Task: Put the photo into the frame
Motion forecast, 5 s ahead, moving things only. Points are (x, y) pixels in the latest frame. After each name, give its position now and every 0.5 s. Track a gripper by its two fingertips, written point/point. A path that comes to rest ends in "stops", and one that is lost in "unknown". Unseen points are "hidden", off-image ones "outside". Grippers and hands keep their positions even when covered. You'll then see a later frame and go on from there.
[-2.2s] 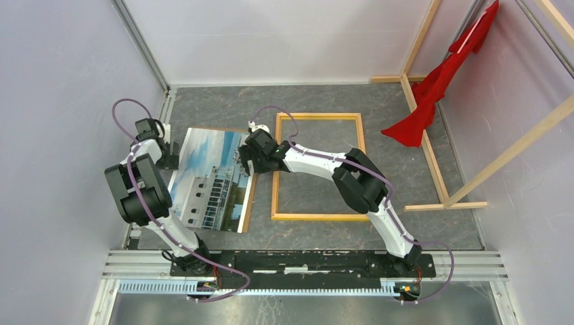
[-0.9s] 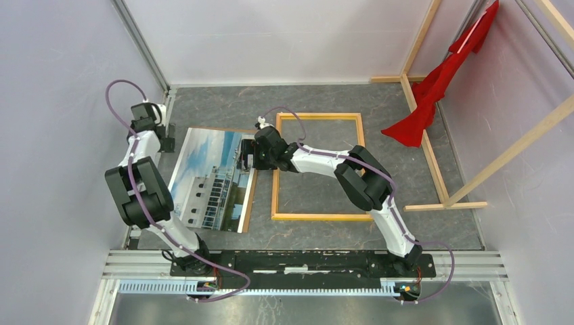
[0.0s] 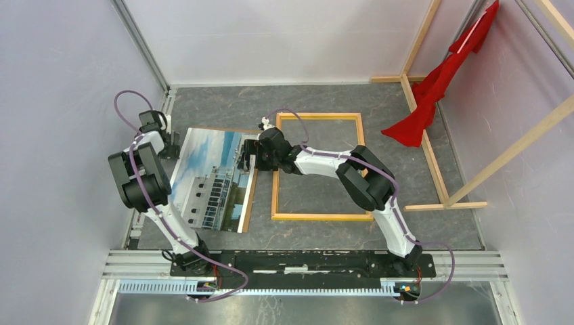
robot's left gripper: (151, 158)/(173, 158) (156, 157)/(179, 157) (162, 157)/(184, 158) stops
robot's right gripper: (239, 168)/(259, 168) (239, 167)/(258, 169) (243, 165)/(262, 167) (246, 158)/(266, 160) (247, 150)/(265, 153) (246, 150)/(263, 153) (245, 158)/(263, 156) (246, 160)/(264, 156) (244, 156)/(263, 155) (246, 159)/(266, 159) (242, 156)/(262, 157)

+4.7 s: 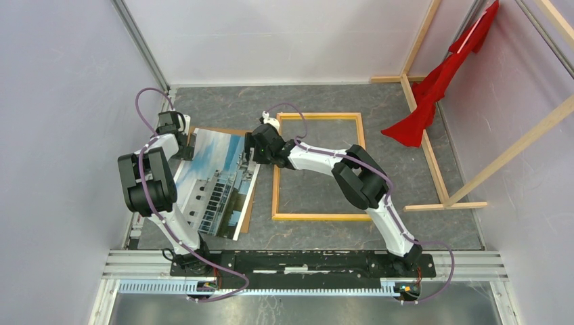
building photo print: (214, 182) (214, 181) (214, 181) (214, 181) (215, 181) (218, 176) (256, 144) (338, 114) (388, 130) (381, 165) (366, 184)
robot's right gripper: (243, 157)/(263, 158) (243, 156)/(261, 157) (234, 154)/(251, 153) (237, 149)/(253, 150) (242, 155)/(254, 159) (249, 158)/(249, 158) (271, 114)/(271, 114) (349, 93)/(349, 93) (411, 100)/(411, 100) (341, 150)/(341, 150) (311, 161)/(311, 161)

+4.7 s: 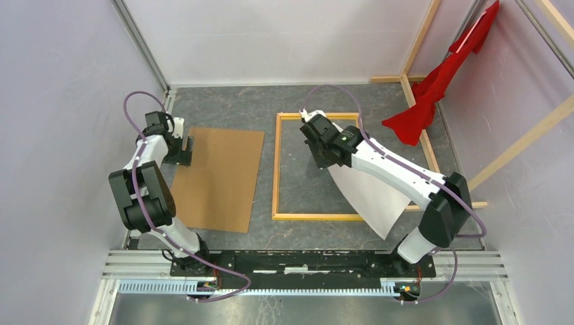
building photo print: (372, 181) (361, 186) (338, 184) (325, 177) (322, 171) (321, 168) stops
robot's right gripper: (323, 161)/(323, 161) (318, 165)/(318, 165) (309, 148)/(309, 148) (307, 139)/(307, 139) (307, 130)/(307, 130) (306, 129)/(306, 129) (303, 131)/(303, 131) (305, 130)/(305, 130) (305, 132)/(305, 132) (296, 128)/(309, 132) (288, 126)/(306, 131)

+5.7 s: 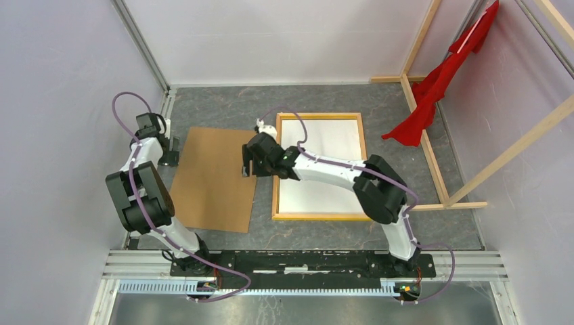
brown backing board: (216, 178) (216, 178) (216, 178) (215, 176) (207, 169) (201, 165) (207, 163) (224, 140) (241, 117) (241, 126) (228, 123)
robot's left gripper: (145, 164)/(170, 165) (147, 172)/(170, 172) (155, 171)/(175, 172) (165, 171)/(176, 172) (163, 170)/(174, 172) (170, 170)/(181, 172) (169, 166)/(188, 170) (175, 160)/(197, 165) (186, 131)/(204, 152) (207, 156)/(213, 183) (207, 148)/(212, 168)
robot's right gripper: (244, 169)/(264, 168) (246, 179)/(265, 178) (239, 177)/(257, 178) (240, 171)/(256, 175) (224, 149)/(235, 154) (203, 162)/(208, 167) (212, 159)/(216, 161) (232, 167)/(232, 167) (251, 118)/(251, 118) (262, 124)/(262, 124) (255, 119)/(255, 119)

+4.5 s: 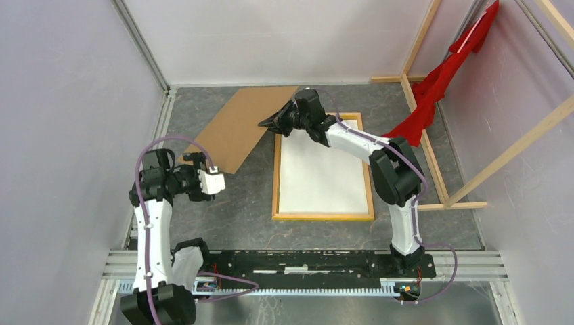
brown backing board: (239, 127) (227, 123) (220, 132) (222, 132) (226, 131) (222, 136) (222, 139) (228, 123) (250, 121) (278, 124) (307, 130)
robot's left gripper: (207, 157)/(213, 184) (207, 147)/(211, 167) (207, 148)/(207, 148) (206, 137)/(206, 137) (207, 135)/(207, 135) (209, 142)/(209, 142) (211, 144)/(211, 144) (202, 113)/(212, 142) (167, 62)/(197, 89) (156, 61)/(188, 77) (191, 107)/(213, 119)
robot's right gripper: (261, 124)/(261, 124) (254, 120)/(254, 120) (250, 129)/(251, 131) (265, 133)/(280, 126) (270, 150)/(275, 119) (259, 158)/(259, 128) (254, 146)/(254, 133) (253, 129)/(253, 129) (259, 105)/(259, 105) (294, 71)/(294, 71) (334, 110)/(334, 110)

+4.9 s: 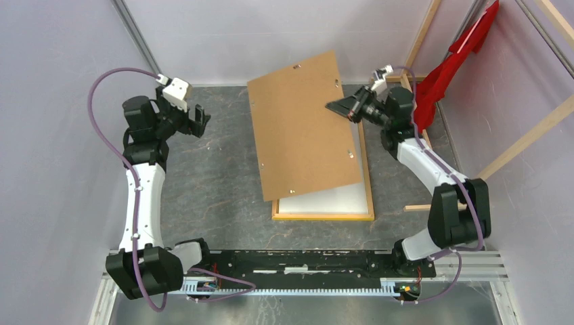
brown backing board: (303, 127) (330, 149) (331, 159) (329, 161) (326, 160) (325, 160) (324, 161) (324, 159) (322, 159) (320, 160) (314, 164)
robot's left gripper: (186, 103)/(209, 115) (218, 123)/(236, 137) (226, 129)/(244, 144) (227, 134)/(244, 149) (229, 138)/(245, 154) (228, 139)/(244, 155) (228, 140)/(244, 156) (228, 141)/(244, 157) (229, 142)/(245, 158) stops
robot's right gripper: (328, 105)/(328, 105) (359, 129)/(359, 129) (357, 142)/(357, 142) (354, 143)/(354, 143) (351, 139)/(351, 139) (350, 140)/(350, 140) (349, 142)/(349, 142) (348, 139)/(348, 139) (346, 139)/(346, 139) (345, 142)/(345, 142) (337, 144)/(338, 145)

